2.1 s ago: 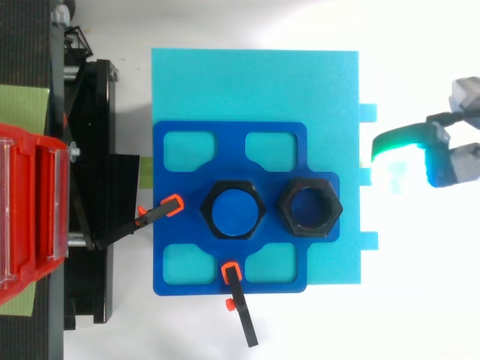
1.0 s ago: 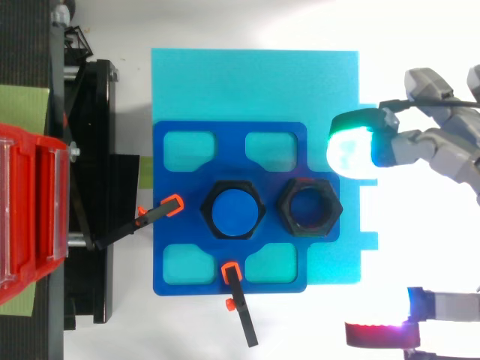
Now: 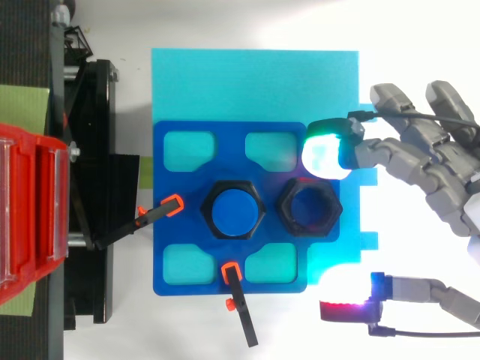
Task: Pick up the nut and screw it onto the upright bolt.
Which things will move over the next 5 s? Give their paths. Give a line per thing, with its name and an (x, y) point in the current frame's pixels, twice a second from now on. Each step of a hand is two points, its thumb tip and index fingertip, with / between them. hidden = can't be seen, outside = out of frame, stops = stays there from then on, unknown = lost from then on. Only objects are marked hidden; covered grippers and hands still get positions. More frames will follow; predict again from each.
five-fingered robot hand: (337, 283)/(318, 159) (334, 280)/(311, 159) (330, 278)/(306, 162) (328, 289)/(303, 170) (328, 288)/(304, 171) (326, 281)/(304, 166) (322, 276)/(302, 162) (323, 267)/(305, 155) (321, 263)/(304, 153) (319, 259)/(302, 152) (316, 251)/(299, 157)

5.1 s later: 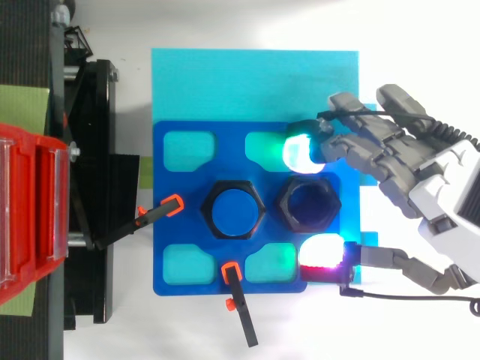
black hex nut: (308, 205) (311, 202) (320, 201) (349, 196) (357, 187) (316, 192) (266, 207) (244, 215) (241, 213) (237, 215) (239, 218)
five-fingered robot hand: (316, 249)/(299, 157) (317, 247)/(303, 157) (328, 246)/(311, 156) (359, 246)/(339, 146) (372, 247)/(342, 126) (335, 256)/(298, 127) (287, 266)/(248, 147) (265, 269)/(225, 159) (261, 265)/(224, 158) (257, 268)/(222, 161) (257, 271)/(222, 164)

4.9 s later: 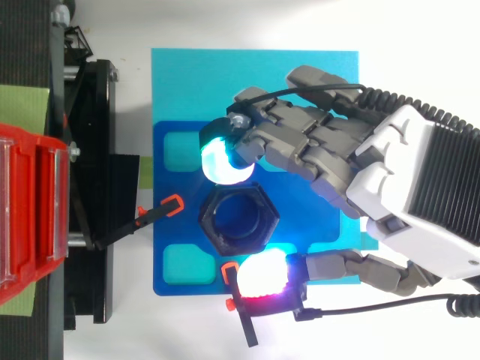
black hex nut: (239, 219) (239, 215) (238, 215) (238, 215) (238, 215) (238, 213) (237, 210) stops
five-fingered robot hand: (257, 272)/(222, 165) (257, 268)/(222, 161) (252, 268)/(217, 164) (246, 268)/(212, 167) (242, 268)/(208, 169) (242, 265)/(208, 167) (241, 262)/(207, 164) (241, 261)/(206, 163) (241, 269)/(200, 158) (238, 288)/(188, 156) (229, 314)/(181, 168)

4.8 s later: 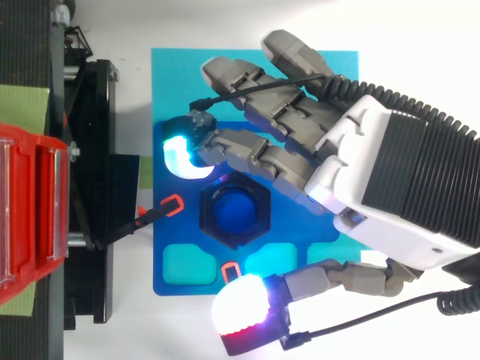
five-fingered robot hand: (233, 304)/(182, 161) (225, 325)/(179, 177) (221, 333)/(175, 186) (219, 335)/(177, 195) (218, 329)/(183, 201) (219, 316)/(188, 200) (220, 291)/(197, 190) (227, 244)/(223, 168) (231, 218)/(235, 154) (236, 188)/(226, 112) (235, 176)/(186, 65)

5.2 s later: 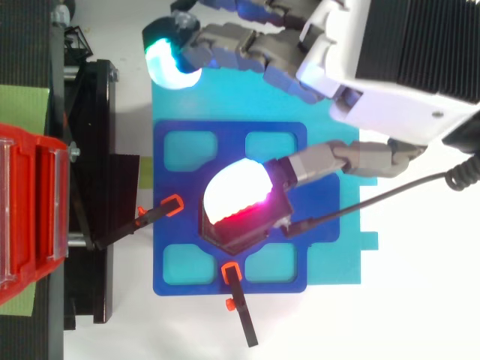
five-fingered robot hand: (229, 191)/(167, 70) (228, 263)/(160, 139) (233, 301)/(171, 184) (235, 303)/(176, 190) (236, 305)/(180, 195) (239, 294)/(193, 188) (245, 267)/(213, 174) (247, 252)/(223, 171) (252, 222)/(241, 162) (263, 173)/(234, 101) (254, 199)/(168, 92)

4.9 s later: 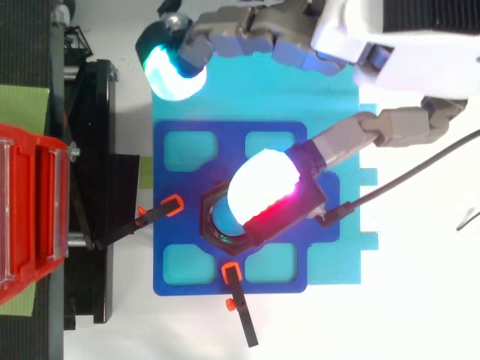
five-fingered robot hand: (255, 186)/(169, 79) (251, 250)/(163, 144) (253, 286)/(169, 181) (235, 294)/(160, 193) (235, 296)/(167, 200) (236, 299)/(174, 207) (237, 283)/(187, 200) (239, 242)/(207, 171) (241, 201)/(227, 142) (240, 187)/(205, 112) (238, 191)/(164, 86)

